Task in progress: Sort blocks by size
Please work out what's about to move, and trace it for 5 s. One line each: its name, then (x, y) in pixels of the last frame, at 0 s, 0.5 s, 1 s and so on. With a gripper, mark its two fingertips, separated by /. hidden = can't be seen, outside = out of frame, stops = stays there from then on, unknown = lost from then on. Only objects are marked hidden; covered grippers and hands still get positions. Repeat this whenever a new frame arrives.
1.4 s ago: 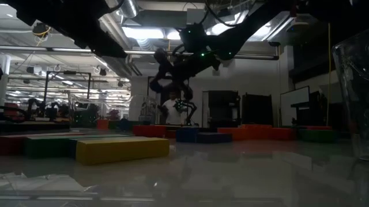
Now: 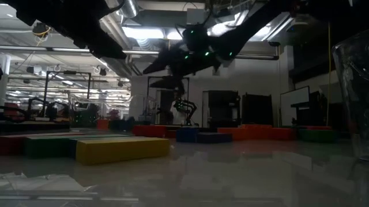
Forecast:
small blue block: hidden hidden hidden hidden hidden (212, 118) (194, 110) (165, 96) (139, 95) (133, 125) (133, 125)
robot's left gripper: (126, 58)/(122, 52) (126, 57)/(122, 52) (126, 57)/(121, 52) (126, 57)/(121, 52) (126, 57)/(121, 52) (121, 51)/(117, 44) (109, 58)/(104, 51) (113, 53)/(109, 46) (111, 55)/(109, 45) (100, 60)/(89, 49) (64, 99)/(57, 84)
robot's right gripper: (143, 69)/(151, 82) (206, 98)/(219, 102) (230, 109)/(243, 108) (240, 125)/(254, 122) (242, 132)/(256, 129) (233, 132)/(241, 132) (168, 87)/(174, 94) (147, 71)/(152, 78) (137, 70)/(145, 80) (137, 51)/(142, 62) (156, 59)/(162, 69)

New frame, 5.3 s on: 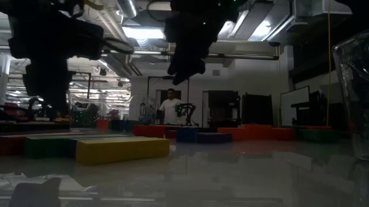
long red block: (39, 144) (39, 144) (37, 142) (34, 140) (35, 136) (53, 107) (77, 41) hidden hidden hidden hidden
robot's left gripper: (62, 109)/(63, 92) (68, 135)/(74, 122) (62, 142)/(68, 134) (53, 144)/(53, 140) (46, 154)/(31, 157) (57, 132)/(52, 131) (99, 42)/(90, 27) outside outside outside outside
robot's right gripper: (169, 68)/(173, 78) (198, 69)/(196, 73) (218, 51)/(207, 57) (218, 51)/(207, 57) (218, 51)/(206, 57) (200, 40)/(191, 49) outside/(155, 1) outside outside outside outside

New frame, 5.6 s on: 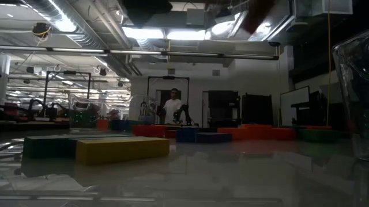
red block: (149, 131) (149, 131) (149, 131) (149, 131) (149, 131) (149, 131) (156, 121) (178, 42) (175, 5) hidden hidden
robot's left gripper: (170, 8)/outside (174, 43)/(168, 32) (164, 78)/(159, 75) (147, 106)/(142, 107) (146, 114)/(142, 116) (149, 133)/(145, 137) (149, 134)/(148, 133) (177, 59)/(173, 44) outside outside outside

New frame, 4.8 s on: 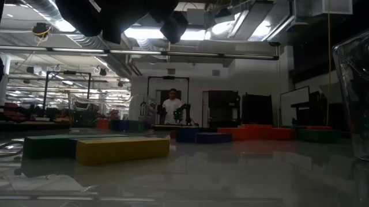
orange block: (235, 134) (235, 134) (235, 134) (235, 134) (235, 134) (235, 134) (235, 134) (236, 134) (248, 96) hidden hidden
robot's left gripper: outside outside (203, 9)/outside (204, 22)/(195, 3) (197, 45)/(187, 32) (166, 42)/(158, 32) (131, 45)/(121, 35) (126, 48)/(116, 39) (126, 48)/(116, 38) (120, 44)/(106, 31) (115, 35)/(94, 18)
robot's right gripper: outside outside outside outside outside (244, 48)/(236, 48) (237, 105)/(226, 102) (243, 138)/(230, 134) (252, 105)/(245, 106) (328, 1)/(307, 17) outside

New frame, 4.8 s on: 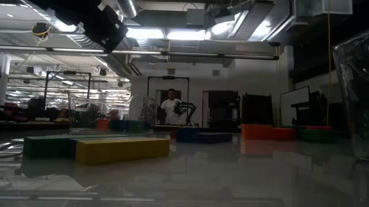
long green block: (76, 146) (76, 146) (76, 146) (76, 146) (83, 145) (94, 144) (94, 144) (95, 144) (96, 143) (109, 109) hidden
robot's left gripper: (115, 34)/(96, 16) (101, 61)/(84, 49) (43, 122)/(9, 119) (70, 124)/(52, 128) (70, 127)/(58, 129) (92, 116)/(61, 119) (80, 122)/(68, 124) (85, 126)/(79, 126) (83, 145)/(78, 151) (91, 116)/(86, 115) outside

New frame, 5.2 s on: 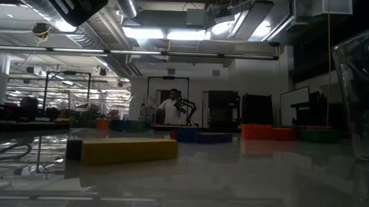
long dark blue block: (110, 149) (110, 149) (110, 149) (110, 149) (110, 149) (110, 149) (110, 149) (110, 149) (125, 134) (137, 122) hidden
long yellow block: (129, 151) (129, 151) (129, 151) (129, 151) (129, 151) (129, 151) (129, 151) (129, 151) (142, 151) (152, 150) (152, 150)
robot's left gripper: outside outside outside outside outside (117, 1)/outside (88, 107)/(55, 95) (91, 151)/(70, 157) (108, 151)/(100, 156) (120, 105)/(116, 100) outside

